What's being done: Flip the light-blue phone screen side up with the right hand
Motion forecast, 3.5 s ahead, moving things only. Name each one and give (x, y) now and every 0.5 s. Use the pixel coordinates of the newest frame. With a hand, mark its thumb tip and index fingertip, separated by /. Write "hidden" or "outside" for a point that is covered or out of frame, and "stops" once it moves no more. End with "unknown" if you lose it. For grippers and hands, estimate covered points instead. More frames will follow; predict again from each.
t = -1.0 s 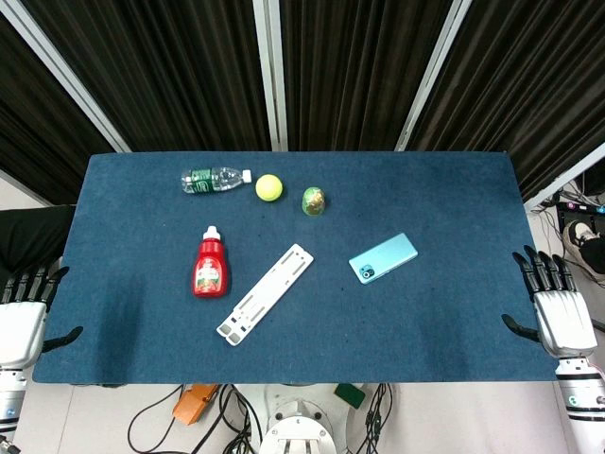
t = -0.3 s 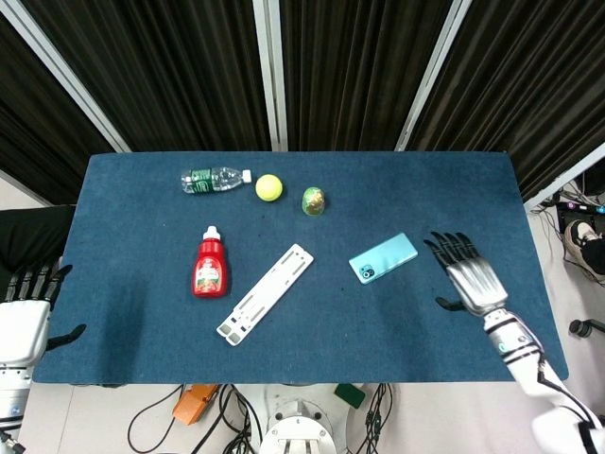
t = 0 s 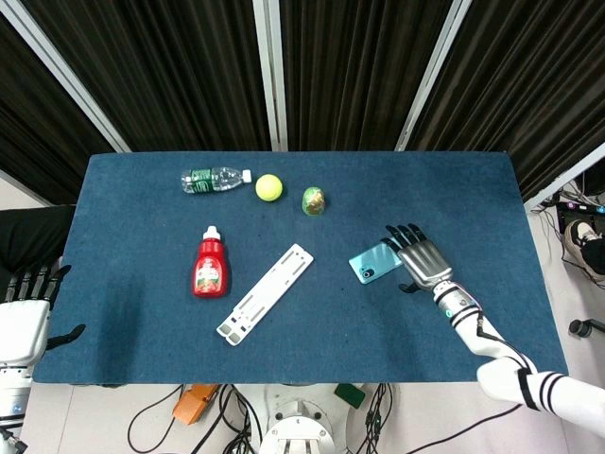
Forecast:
light-blue phone: (383, 258) (383, 258) (384, 260) (383, 259) (382, 254) (381, 252) (381, 250) (376, 247)
right robot hand: (399, 286)/(381, 239) (387, 278)/(372, 240) (387, 275)/(373, 241) (387, 273)/(372, 241) (387, 268)/(370, 240) (386, 266)/(369, 239) (384, 262)/(367, 240) (382, 254)/(360, 225)

